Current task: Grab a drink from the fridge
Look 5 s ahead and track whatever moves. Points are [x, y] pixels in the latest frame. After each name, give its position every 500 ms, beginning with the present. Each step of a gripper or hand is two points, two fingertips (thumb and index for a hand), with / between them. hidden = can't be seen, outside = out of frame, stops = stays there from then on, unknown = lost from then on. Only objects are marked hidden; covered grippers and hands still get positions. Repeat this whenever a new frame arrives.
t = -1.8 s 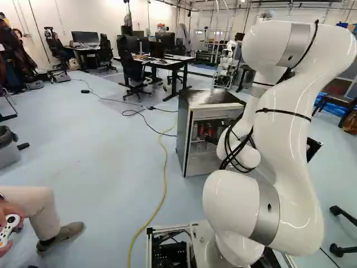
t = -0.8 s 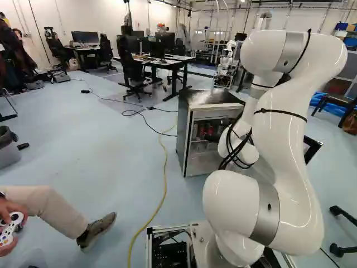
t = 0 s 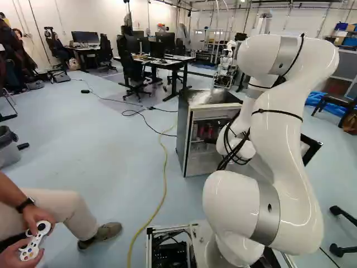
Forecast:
white game controller: [35, 241] [41, 240] [47, 238] stops
hand on the left: [31, 240]/[44, 250] [36, 239]/[49, 248] [41, 238]/[55, 247] [44, 238]/[56, 246] stops
hand on the right: [35, 234]/[51, 231] [40, 233]/[57, 230] [46, 232]/[62, 229] stops
robot's right gripper: [205, 139]/[223, 139] [204, 139]/[221, 138] [204, 139]/[220, 139] [204, 140]/[220, 140] [204, 142]/[219, 141] [203, 142]/[218, 142] [203, 140]/[218, 140] [202, 138]/[217, 138] [202, 137]/[216, 136] [201, 136]/[216, 135] [201, 134]/[215, 133]

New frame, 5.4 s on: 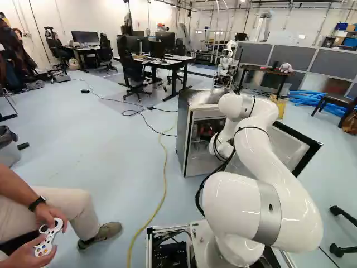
hand on the left: [45, 237]/[56, 246] [45, 237]/[56, 246] [46, 236]/[56, 246] [45, 238]/[56, 247] [45, 238]/[56, 246] [45, 238]/[56, 246] [43, 242]/[56, 246] [41, 247]/[57, 246] [41, 247]/[57, 248] [44, 245]/[55, 247] [43, 244]/[55, 247]
hand on the right: [52, 227]/[64, 231] [46, 230]/[62, 231] [46, 231]/[62, 231] [49, 226]/[63, 231] [48, 228]/[63, 231] [45, 232]/[63, 231] [45, 232]/[63, 231] [46, 231]/[63, 231] [44, 231]/[63, 231] [42, 231]/[62, 231] [41, 232]/[62, 231]
robot's right gripper: [201, 133]/[215, 132] [201, 133]/[215, 133] [201, 132]/[215, 133] [201, 132]/[215, 132] [202, 131]/[214, 132] [202, 131]/[214, 132] [203, 131]/[214, 131] [204, 130]/[215, 130] [207, 130]/[211, 130] stops

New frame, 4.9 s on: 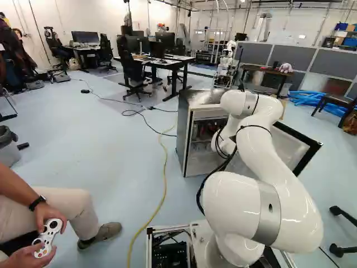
red soda can: [211, 132] [213, 133] [213, 134] [214, 135] [215, 136] [214, 135] [214, 133] [214, 129] [215, 126] [216, 123] [217, 120]
robot's right gripper: [208, 128]/[212, 128] [208, 131]/[213, 132] [210, 134]/[215, 134] [211, 134]/[217, 135] [212, 134]/[217, 134] [211, 132]/[217, 133] [210, 130]/[216, 131] [210, 126]/[217, 126] [211, 122]/[218, 122] [212, 120]/[219, 120] [213, 116]/[220, 116]

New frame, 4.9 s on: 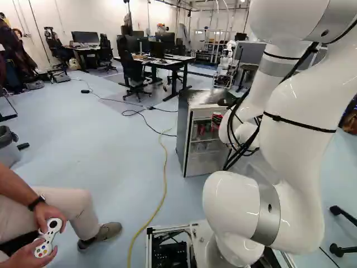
red soda can: [217, 121] [218, 116] [218, 111] [217, 106] [216, 102] [216, 99] [214, 98] stops
hand on the left: [44, 240]/[57, 246] [44, 240]/[57, 246] [44, 240]/[57, 246] [43, 240]/[56, 246] [44, 240]/[56, 246] [44, 240]/[56, 246] [45, 240]/[57, 246] [45, 241]/[57, 246] [45, 241]/[57, 246] [45, 242]/[57, 246] [46, 249]/[57, 246]
robot's right gripper: [213, 117]/[220, 117] [213, 112]/[220, 112] [213, 107]/[220, 107] [213, 102]/[220, 102] [212, 101]/[218, 101] [211, 96]/[218, 95] [210, 94]/[216, 94] stops

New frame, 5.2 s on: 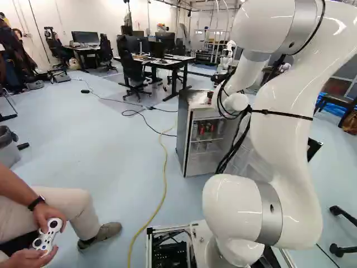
hand on the left: [46, 252]/[57, 246] [46, 252]/[56, 246] [45, 240]/[56, 246] stops
hand on the right: [45, 232]/[62, 231] [41, 232]/[62, 231] [39, 236]/[62, 231] stops
robot's right gripper: [209, 94]/[216, 94] [204, 94]/[223, 94] [205, 96]/[224, 96] [211, 95]/[232, 95] [221, 96]/[243, 97] [231, 97]/[255, 98] [241, 98]/[266, 99] [251, 98]/[278, 100] [260, 102]/[288, 104] [269, 107]/[297, 110] [276, 111]/[306, 114]

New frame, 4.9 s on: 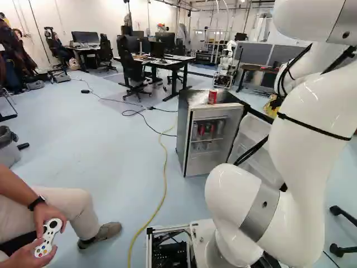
robot's right gripper: [275, 110]/[304, 114] [282, 114]/[312, 118] [282, 115]/[311, 120] [281, 116]/[308, 122] [282, 117]/[308, 125] [284, 118]/[310, 126] [284, 119]/[310, 127] [282, 123]/[307, 131] [282, 124]/[307, 132] [282, 125]/[308, 134] [281, 127]/[307, 136]

